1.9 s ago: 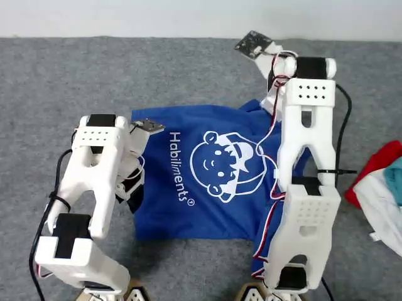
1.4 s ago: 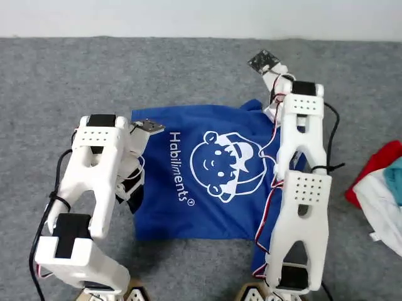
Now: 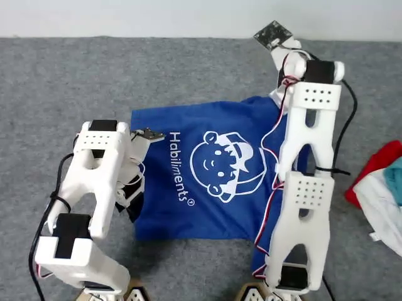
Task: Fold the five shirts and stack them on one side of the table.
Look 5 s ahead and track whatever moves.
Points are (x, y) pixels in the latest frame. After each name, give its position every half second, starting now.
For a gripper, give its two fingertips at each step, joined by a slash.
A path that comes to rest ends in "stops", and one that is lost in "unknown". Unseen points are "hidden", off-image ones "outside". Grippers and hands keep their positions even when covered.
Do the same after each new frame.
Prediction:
blue T-shirt: (225, 174) (217, 189) (215, 193) (214, 197) (214, 198) (214, 199) (215, 203) (217, 212) (212, 213) stops
left gripper: (134, 223)/(121, 213) (134, 223)/(121, 213) (160, 168)/(139, 170) (178, 134)/(152, 140) (170, 145)/(157, 142) (161, 142)/(156, 140) (148, 166)/(144, 165) (128, 216)/(120, 215) (118, 198)/(96, 197) (114, 197)/(91, 200) (114, 194)/(89, 194)
right gripper: (288, 114)/(293, 113) (283, 186)/(288, 185) (290, 210)/(295, 209) (296, 220)/(301, 219) (296, 217)/(301, 216) (296, 212)/(304, 209) (295, 204)/(309, 199) (293, 199)/(310, 193) (290, 190)/(309, 186) (288, 187)/(307, 182) (287, 188)/(306, 185)

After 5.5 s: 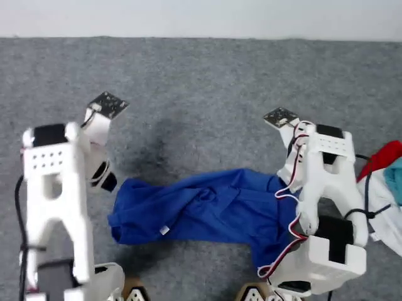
blue T-shirt: (212, 213) (212, 213) (212, 213) (207, 212) (194, 204) (184, 200) (184, 200) (184, 200) (184, 197) (188, 192) (189, 190)
left gripper: (113, 191)/(88, 189) (145, 191)/(122, 187) (148, 192)/(126, 186) (137, 187)/(131, 186) (127, 174)/(121, 172) (116, 169)/(111, 167) (116, 169)/(111, 167) (116, 169)/(111, 167) (115, 164)/(110, 162) (111, 157)/(105, 156) (105, 140)/(86, 144)
right gripper: (287, 189)/(305, 187) (288, 189)/(305, 187) (289, 189)/(305, 187) (292, 183)/(308, 182) (280, 180)/(297, 179) (260, 178)/(280, 176) (256, 181)/(272, 179) (259, 191)/(266, 189) (267, 186)/(272, 185) (289, 177)/(295, 176) (285, 168)/(299, 170)

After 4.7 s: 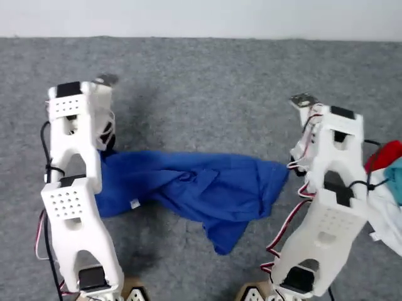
blue T-shirt: (190, 190) (188, 190) (188, 190) (187, 190) (184, 195) (181, 197) (182, 197) (184, 197) (185, 198) (185, 198) (196, 188)
left gripper: (108, 156)/(102, 155) (103, 130)/(75, 137) (107, 151)/(80, 153) (109, 164)/(82, 163) (114, 192)/(91, 188) (118, 205)/(98, 197) (116, 205)/(97, 197) (114, 204)/(94, 196) (112, 203)/(94, 196) (112, 203)/(94, 196) (110, 197)/(89, 191)
right gripper: (298, 175)/(304, 175) (276, 164)/(296, 166) (253, 184)/(273, 188) (246, 196)/(261, 200) (254, 211)/(263, 213) (259, 224)/(269, 224) (266, 225)/(278, 224) (273, 224)/(288, 222) (273, 214)/(284, 213) (272, 205)/(277, 204) (288, 187)/(294, 186)

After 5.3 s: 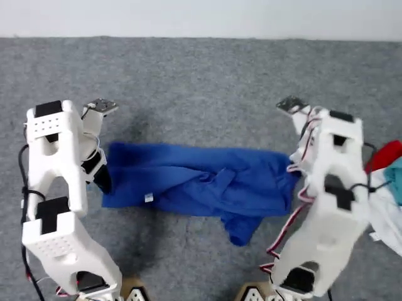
blue T-shirt: (203, 182) (216, 176) stops
left gripper: (108, 194)/(87, 189) (107, 194)/(87, 189) (107, 194)/(87, 189) (108, 196)/(87, 190) (108, 196)/(87, 191) (108, 196)/(87, 191) (108, 196)/(87, 191) (108, 196)/(87, 191) (108, 198)/(87, 191) (109, 204)/(89, 194) (109, 204)/(89, 194)
right gripper: (298, 176)/(303, 176) (305, 149)/(310, 150) (305, 143)/(318, 146) (280, 161)/(296, 163) (278, 169)/(290, 170) (281, 170)/(292, 172) (284, 185)/(298, 188) (280, 242)/(293, 244) (272, 244)/(285, 246) (273, 232)/(286, 234) (280, 217)/(295, 220)

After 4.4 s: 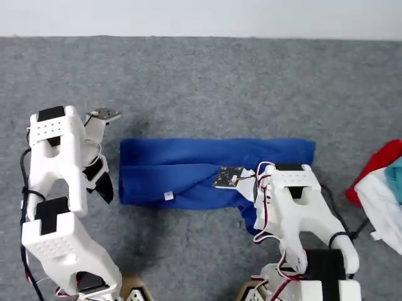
blue T-shirt: (218, 176) (218, 176) (218, 176) (218, 176) (215, 181) (217, 176) (218, 171) (219, 166) (224, 165) (233, 166) (253, 166)
left gripper: (109, 204)/(89, 194) (109, 204)/(89, 194) (109, 204)/(89, 194) (111, 209)/(92, 199) (105, 209)/(92, 201) (109, 206)/(97, 199) (128, 194)/(109, 191) (146, 182)/(122, 183) (154, 177)/(142, 176) (173, 167)/(167, 165) (234, 164)/(228, 161)
right gripper: (270, 236)/(283, 238) (285, 214)/(300, 218) (260, 227)/(276, 229) (261, 231)/(268, 231) (264, 230)/(269, 230) (274, 208)/(280, 208) (278, 187)/(283, 187) (281, 167)/(286, 167) (288, 160)/(298, 162) (315, 165)/(328, 169) (341, 177)/(355, 182)

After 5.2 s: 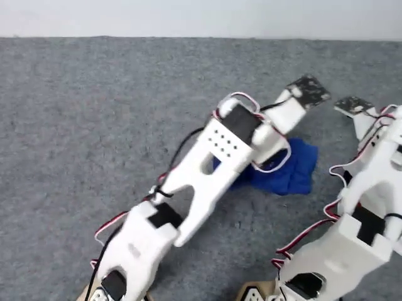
blue T-shirt: (264, 166) (265, 168) (263, 169) (263, 169) (264, 169) (264, 169) (294, 153) (350, 148) (401, 157) hidden hidden
left gripper: (266, 166)/(261, 162) (283, 173)/(273, 166) (252, 152)/(239, 145) (197, 135)/(187, 131) (154, 138)/(147, 134) (130, 151)/(124, 145) (96, 181)/(91, 176) (79, 210)/(74, 207) (87, 225)/(81, 221) (88, 222)/(81, 219) (90, 214)/(80, 211)
right gripper: (349, 182)/(362, 187) (342, 179)/(356, 184) (305, 165)/(321, 167) (263, 156)/(282, 156) (264, 168)/(283, 167) (270, 174)/(282, 173) (299, 155)/(307, 155) (321, 140)/(327, 141) outside outside outside

